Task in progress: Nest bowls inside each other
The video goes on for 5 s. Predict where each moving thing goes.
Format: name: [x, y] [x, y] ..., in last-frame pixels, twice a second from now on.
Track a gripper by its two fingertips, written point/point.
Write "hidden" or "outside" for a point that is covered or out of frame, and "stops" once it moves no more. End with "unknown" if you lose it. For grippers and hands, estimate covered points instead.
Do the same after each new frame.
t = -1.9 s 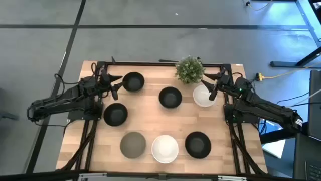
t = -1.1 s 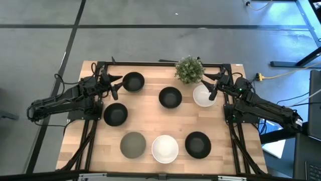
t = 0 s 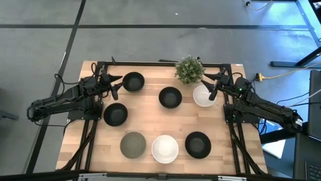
robot's right gripper: [201, 80]/[204, 74] [202, 79]/[204, 74] [201, 80]/[204, 75] [200, 84]/[202, 78] [204, 88]/[206, 82] [211, 85]/[215, 78] [212, 82]/[217, 76] [212, 89]/[218, 85] [210, 94]/[215, 90] [210, 93]/[216, 90] [211, 96]/[217, 93]

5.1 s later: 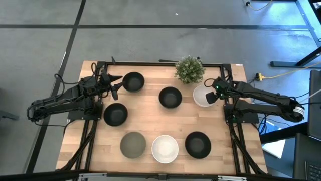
white bowl: [205, 96] [203, 96] [198, 100] [193, 103] [189, 107] [181, 121] [173, 138] [167, 147] stops
robot's right gripper: [210, 96]/[216, 94] [210, 95]/[212, 94] [211, 94]/[211, 94] [204, 92]/[205, 92] [195, 96]/[195, 96] [182, 117]/[182, 116] [172, 136]/[172, 136] [167, 135]/[167, 134] [164, 136]/[165, 134] [154, 131]/[154, 129] [162, 106]/[162, 105]

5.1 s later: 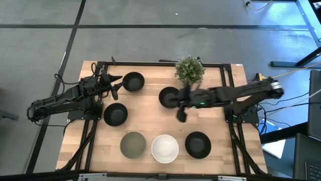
black bowl: [198, 145] [198, 145] [198, 145] [198, 145] [198, 145] [198, 145] [198, 145] [198, 145] [197, 145] [194, 143] [184, 142]
robot's right gripper: [168, 102]/[168, 101] [191, 114]/[191, 113] [194, 124]/[194, 122] [193, 127]/[192, 122] [198, 128]/[198, 124] [200, 135]/[201, 130] [200, 135]/[201, 131] [200, 135]/[201, 133] [199, 136]/[199, 134] [197, 134]/[197, 134] [186, 126]/[186, 126]

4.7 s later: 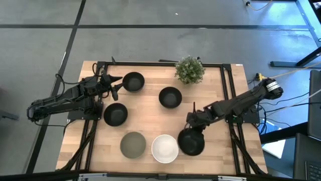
black bowl: [191, 142] [180, 142] [170, 143] [168, 144] stops
robot's right gripper: [192, 132]/[192, 132] [180, 127]/[180, 127] [169, 131]/[169, 131] [167, 134]/[167, 134] [167, 136]/[167, 132] [162, 120]/[162, 115] [163, 108]/[164, 103] [169, 109]/[169, 101] [168, 111]/[169, 103] [168, 109]/[169, 106] [169, 107]/[169, 107]

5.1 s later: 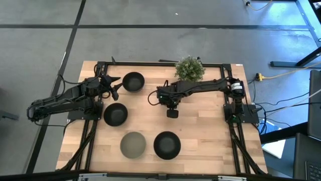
black bowl: [169, 96] [162, 98] [164, 112] [167, 126] [169, 140] stops
robot's right gripper: [169, 107]/[169, 107] [163, 111]/[163, 111] [166, 129]/[166, 129] [169, 143]/[169, 143] [170, 154]/[170, 154] [169, 154]/[169, 154] [169, 157]/[169, 152] [167, 157]/[166, 151] [165, 157]/[165, 151] stops

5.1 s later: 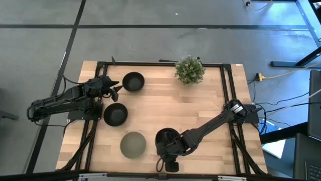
robot's left gripper: [119, 82]/[123, 86] [119, 82]/[123, 86] [119, 82]/[123, 86] [119, 82]/[123, 86] [119, 82]/[123, 86] [119, 82]/[123, 86] [121, 79]/[124, 83] [124, 80]/[126, 84] [129, 84]/[131, 87] [131, 86]/[134, 90] [133, 89]/[134, 94]
robot's right gripper: [163, 158]/[163, 152] [163, 156]/[163, 151] [160, 149]/[159, 144] [165, 118]/[166, 113] [182, 102]/[184, 97] [178, 106]/[180, 102] [187, 97]/[187, 97] [197, 91]/[198, 91] stops

